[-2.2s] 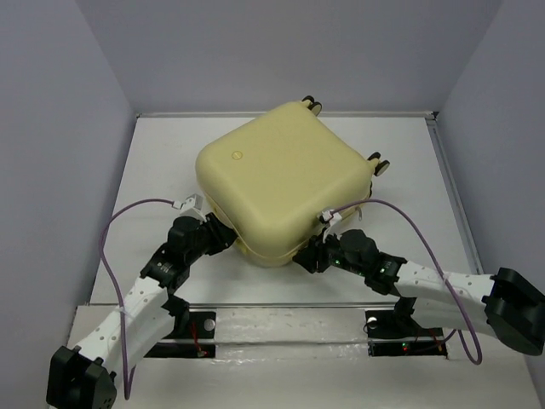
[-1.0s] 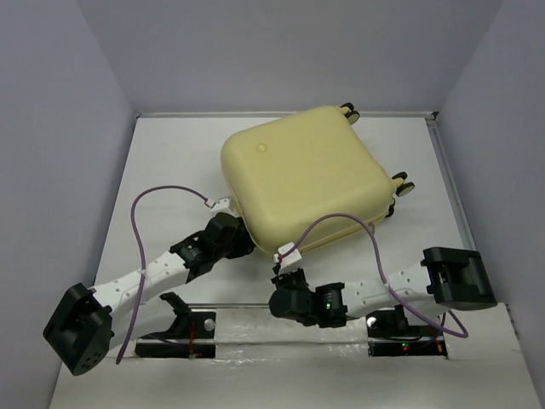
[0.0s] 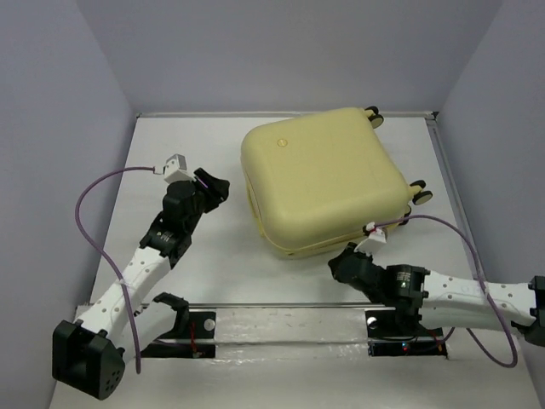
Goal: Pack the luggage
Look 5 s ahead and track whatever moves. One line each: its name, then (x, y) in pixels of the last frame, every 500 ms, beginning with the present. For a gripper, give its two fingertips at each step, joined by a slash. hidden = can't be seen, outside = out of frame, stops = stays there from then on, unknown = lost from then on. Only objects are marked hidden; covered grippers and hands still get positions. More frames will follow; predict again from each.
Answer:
yellow hard-shell suitcase: (327, 180) (327, 180) (324, 174) (295, 168) (273, 168) (264, 168) stops
robot's left gripper: (217, 189)/(229, 182) (216, 123)/(233, 112) (236, 117)/(253, 110) (214, 145)/(228, 134) (190, 133)/(208, 119) (246, 195)/(250, 196) (269, 249)/(273, 250) (256, 226)/(261, 226) (250, 220)/(256, 220) (273, 232)/(279, 234) (286, 229)/(292, 231)
robot's right gripper: (330, 261)/(330, 261) (376, 234)/(376, 234) (388, 219)/(388, 219) (353, 183)/(355, 183) (331, 156)/(344, 160) (342, 212)/(342, 212) (332, 221)/(336, 220) (323, 222)/(331, 218) (320, 223)/(323, 220) (322, 223)/(322, 223) (319, 230)/(319, 230)

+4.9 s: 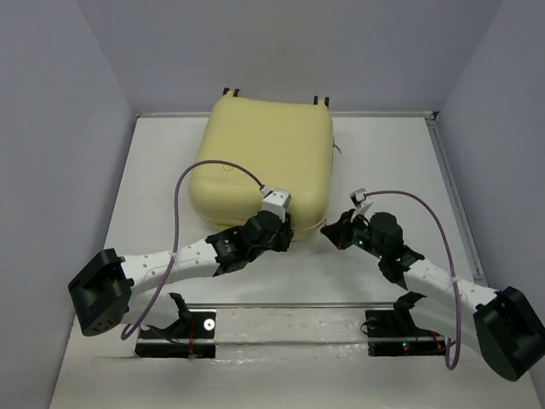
yellow hard-shell suitcase: (264, 167) (268, 163) (270, 162) (270, 162) (270, 162) (270, 162) (272, 159) (271, 157) stops
robot's left gripper: (286, 229)/(292, 232) (282, 225)/(289, 227) (272, 226)/(282, 228) (256, 234)/(273, 233) (261, 241)/(278, 240) (276, 235)/(293, 236) (281, 222)/(297, 223) (262, 228)/(280, 227) (254, 232)/(273, 224) (252, 224)/(265, 214) (259, 218)/(261, 214)
robot's right gripper: (320, 230)/(320, 230) (313, 236)/(313, 236) (315, 239)/(315, 239) (319, 242)/(327, 240) (315, 235)/(325, 230) (310, 228)/(318, 223) (320, 223)/(320, 223) (327, 212)/(327, 212) (326, 219)/(326, 219) stops

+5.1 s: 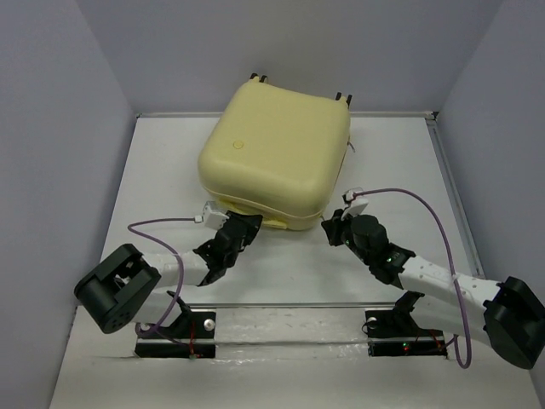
yellow hard-shell suitcase: (276, 155) (274, 158) (278, 159) (309, 170) (310, 171) (316, 157) (317, 155) (320, 156) stops
robot's left gripper: (257, 219)/(260, 216) (251, 224)/(254, 220) (250, 220)/(254, 215) (250, 216)/(255, 212) (256, 235)/(261, 232) (287, 257)/(311, 254) (287, 244)/(302, 245) (308, 216)/(322, 217) (314, 217)/(326, 220) (311, 215)/(323, 218) (307, 215)/(320, 218)
robot's right gripper: (325, 221)/(325, 221) (334, 214)/(334, 214) (310, 237)/(310, 237) (296, 260)/(296, 260) (312, 250)/(312, 250) (324, 226)/(324, 226) (326, 228)/(326, 228) (329, 233)/(329, 233) (322, 238)/(322, 238) (316, 237)/(316, 237) (313, 242)/(313, 242)

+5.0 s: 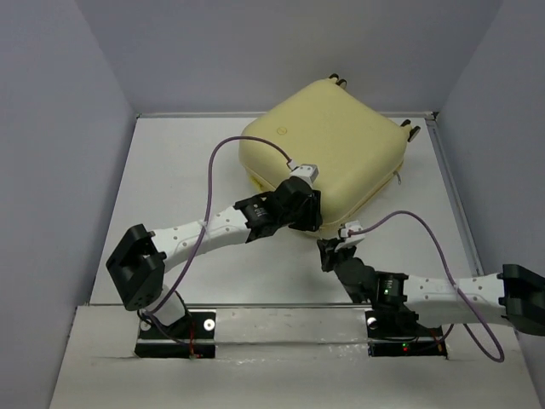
yellow hard-shell suitcase: (324, 157) (328, 154) (328, 154) (315, 150) (302, 145) (291, 141) (292, 141) (293, 141) (286, 152) (267, 162) (266, 166)
robot's left gripper: (308, 216)/(321, 218) (256, 152)/(278, 148) (210, 126)/(228, 114) (237, 134)/(253, 125) (231, 171)/(247, 161) (200, 151)/(214, 137) (216, 179)/(222, 171) (226, 170)/(229, 166) (230, 193)/(232, 190) (248, 233)/(252, 230) (259, 231)/(268, 226)
robot's right gripper: (314, 243)/(314, 243) (323, 252)/(330, 252) (382, 219)/(382, 219) (377, 192)/(377, 192) (355, 193)/(355, 193) (347, 176)/(354, 177) (352, 180)/(363, 182) (351, 190)/(359, 192) (341, 179)/(341, 179) (327, 153)/(327, 153) (330, 144)/(343, 145)

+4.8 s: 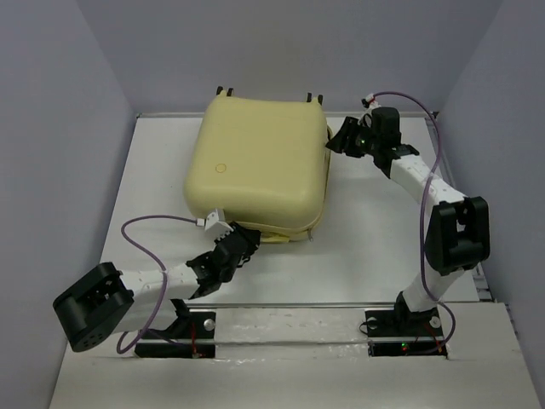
yellow hard-shell suitcase: (261, 167) (273, 164) (274, 164) (274, 164) (274, 163) (279, 160) (282, 158) (285, 159) (286, 164) (283, 167) (293, 165)
robot's left gripper: (254, 234)/(259, 231) (265, 231)/(288, 227) (274, 214)/(284, 214) (276, 240)/(285, 241) (285, 226)/(296, 227) (288, 217)/(300, 218) (290, 216)/(301, 217) (288, 213)/(307, 214) (207, 165)/(229, 156) (188, 176)/(190, 174) (206, 175)/(208, 174)
robot's right gripper: (326, 144)/(335, 146) (345, 166)/(350, 166) (331, 226)/(334, 225) (318, 234)/(328, 231) (316, 232)/(318, 232) (316, 235)/(317, 235) (304, 239)/(305, 239) (289, 233)/(290, 233) (295, 243)/(296, 243) (289, 247)/(290, 247) (266, 241)/(267, 240)

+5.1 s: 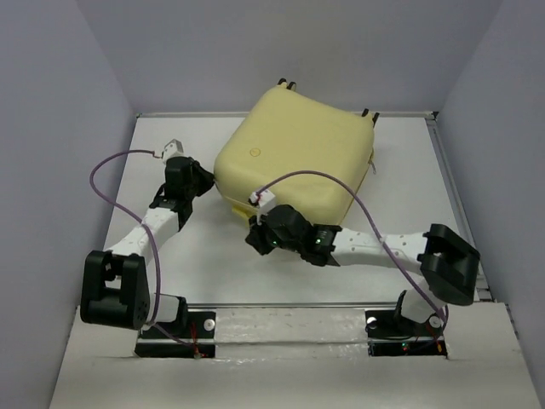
yellow hard-shell suitcase: (295, 164) (303, 164) (311, 163) (313, 162) (302, 160) (281, 167) (284, 165) stops
robot's left gripper: (212, 177)/(214, 175) (232, 185)/(234, 184) (224, 156)/(229, 153) (235, 167)/(240, 164) (233, 188)/(237, 186) (247, 230)/(251, 228) (245, 217)/(258, 214) (199, 157)/(220, 141) (201, 147)/(214, 129) (205, 137)/(211, 125) (204, 123)/(209, 111)
robot's right gripper: (244, 239)/(245, 239) (234, 247)/(241, 241) (388, 173)/(388, 173) (386, 183)/(386, 183) (360, 157)/(360, 157) (333, 124)/(345, 130) (345, 137)/(350, 138) (350, 198)/(354, 199) (344, 213)/(351, 212) (345, 219)/(351, 217) (344, 220)/(352, 219)

